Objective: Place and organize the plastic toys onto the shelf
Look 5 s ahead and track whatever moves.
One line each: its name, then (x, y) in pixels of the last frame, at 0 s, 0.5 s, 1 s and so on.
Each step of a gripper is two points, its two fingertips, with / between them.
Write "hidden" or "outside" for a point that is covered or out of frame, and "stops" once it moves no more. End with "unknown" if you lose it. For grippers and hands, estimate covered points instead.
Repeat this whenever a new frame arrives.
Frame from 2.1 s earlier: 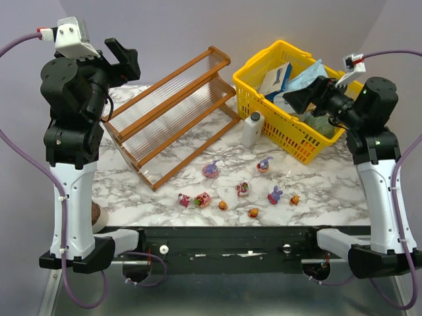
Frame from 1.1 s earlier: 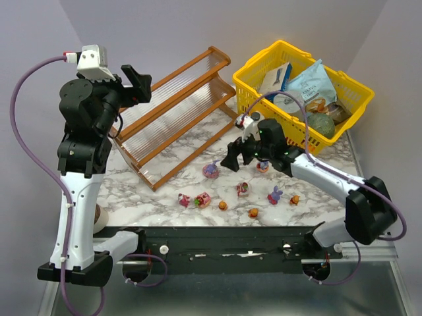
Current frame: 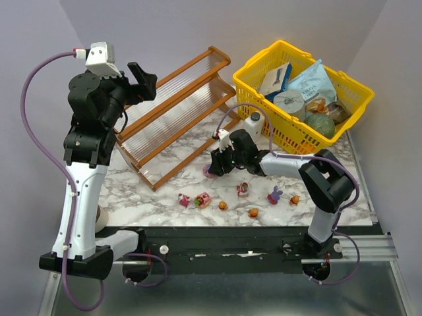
purple bunny toy on pink donut: (210, 170) (212, 165) (213, 131) (214, 104) (213, 100) (213, 96) stops
robot's left gripper: (128, 77)/(155, 75) (129, 79)/(155, 77) (127, 81)/(153, 78) (128, 84)/(154, 80) (130, 87)/(156, 83) (131, 88)/(156, 84) (132, 89)/(157, 84) (133, 92)/(158, 87) (136, 97)/(160, 93) (143, 101)/(166, 98) (145, 102)/(168, 99)
robot's right gripper: (209, 171)/(214, 166) (211, 160)/(216, 156) (208, 111)/(214, 107) (213, 102)/(219, 99) (211, 97)/(217, 94) (210, 96)/(216, 92) (207, 94)/(218, 88) (209, 97)/(225, 89) (233, 116)/(251, 113) (256, 159)/(276, 159) (254, 167)/(273, 166)

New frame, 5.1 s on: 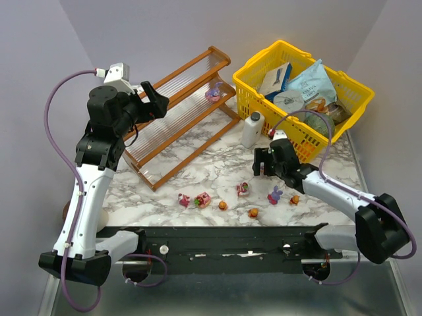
robot's left gripper: (145, 102)/(168, 99) (145, 102)/(168, 99) (145, 103)/(168, 99) (144, 103)/(167, 99) (143, 104)/(166, 100) (141, 104)/(164, 100) (132, 108)/(156, 102) (128, 111)/(153, 104) stops
robot's right gripper: (254, 166)/(273, 164) (255, 165)/(271, 164) (256, 165)/(267, 165) (228, 137)/(240, 136) (194, 116)/(206, 115) (189, 115)/(201, 114) (186, 114)/(198, 113) (184, 114)/(196, 113) (181, 117)/(193, 115) (177, 120)/(189, 117) (175, 119)/(191, 116)

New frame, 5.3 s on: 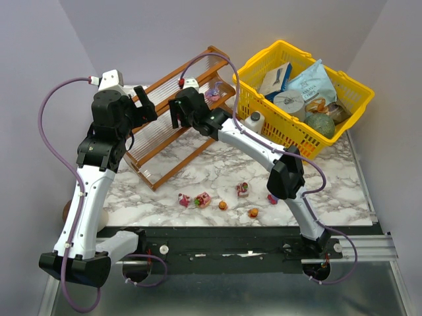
purple bunny toy with magenta base: (275, 195) (275, 195) (275, 195) (275, 195) (275, 195) (275, 195) (277, 197) (266, 172) (221, 152) (174, 136) (154, 136)
robot's left gripper: (128, 111)/(153, 104) (128, 112)/(153, 105) (129, 112)/(153, 106) (133, 112)/(157, 106) (139, 113)/(163, 108) (139, 115)/(163, 109) (140, 115)/(163, 109) (141, 114)/(164, 110) (136, 115)/(160, 109) (118, 108)/(144, 99) (102, 112)/(127, 100)
robot's right gripper: (173, 120)/(192, 115) (174, 123)/(195, 118) (192, 129)/(214, 124) (258, 175)/(280, 179) (272, 188)/(290, 192) (270, 187)/(282, 189) (277, 190)/(277, 190) (269, 167)/(269, 167) (225, 139)/(225, 139) (174, 128)/(174, 128) (155, 132)/(155, 132)

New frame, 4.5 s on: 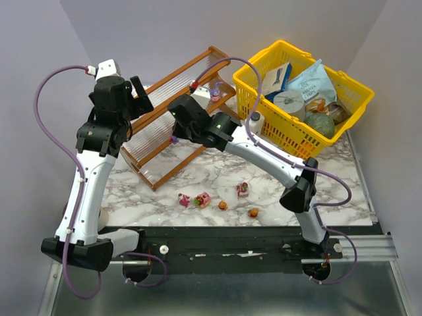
purple bunny toy with magenta base: (175, 136) (154, 136) (153, 137) (155, 138) (155, 138) hidden (156, 137) (155, 137) stops
robot's left gripper: (120, 108)/(145, 99) (102, 112)/(128, 100) stops
robot's right gripper: (176, 128)/(176, 128) (155, 131)/(155, 131) (152, 132)/(152, 132) (153, 134)/(153, 134) (151, 134)/(155, 134) (147, 132)/(155, 132) (151, 134)/(164, 134) (164, 134)/(166, 134) (163, 139)/(164, 139) (162, 139)/(162, 139) (159, 142)/(159, 142)

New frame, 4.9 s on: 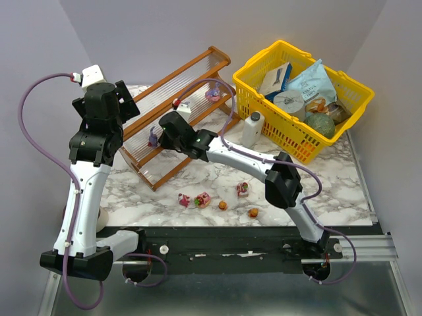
purple bunny toy with magenta base: (153, 138) (146, 143) (146, 143) (146, 143) (146, 143) hidden hidden (146, 143) (146, 143) hidden hidden
robot's left gripper: (101, 113)/(127, 102) (101, 113)/(127, 102) (102, 113)/(128, 102) (108, 104)/(134, 94) (146, 109)/(171, 109) (171, 137)/(195, 140) (154, 137)/(179, 137) (146, 137)/(172, 135) (142, 135)/(168, 134) (140, 132)/(167, 132) (137, 129)/(165, 129)
robot's right gripper: (160, 141)/(160, 141) (153, 148)/(153, 148) (158, 146)/(158, 146) (172, 134)/(184, 136) (227, 149)/(250, 149) (218, 191)/(233, 179) (197, 206)/(208, 190) (196, 209)/(210, 194) (197, 203)/(209, 193) (193, 188)/(205, 179) (173, 178)/(185, 169)

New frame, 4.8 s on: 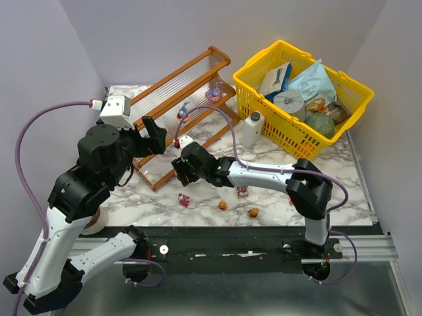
robot's left gripper: (138, 130)/(166, 130) (136, 129)/(164, 129) (133, 131)/(161, 131) (128, 135)/(157, 134) (128, 135)/(157, 135) (127, 135)/(156, 135) (127, 135)/(156, 135) (127, 134)/(156, 134) (134, 133)/(162, 134) stops
robot's right gripper: (178, 177)/(190, 168) (167, 175)/(179, 166) (161, 178)/(172, 169) (157, 175)/(168, 166) (158, 174)/(169, 166) (158, 176)/(172, 166) (161, 171)/(176, 161) (173, 185)/(186, 173) (178, 206)/(190, 196) stops

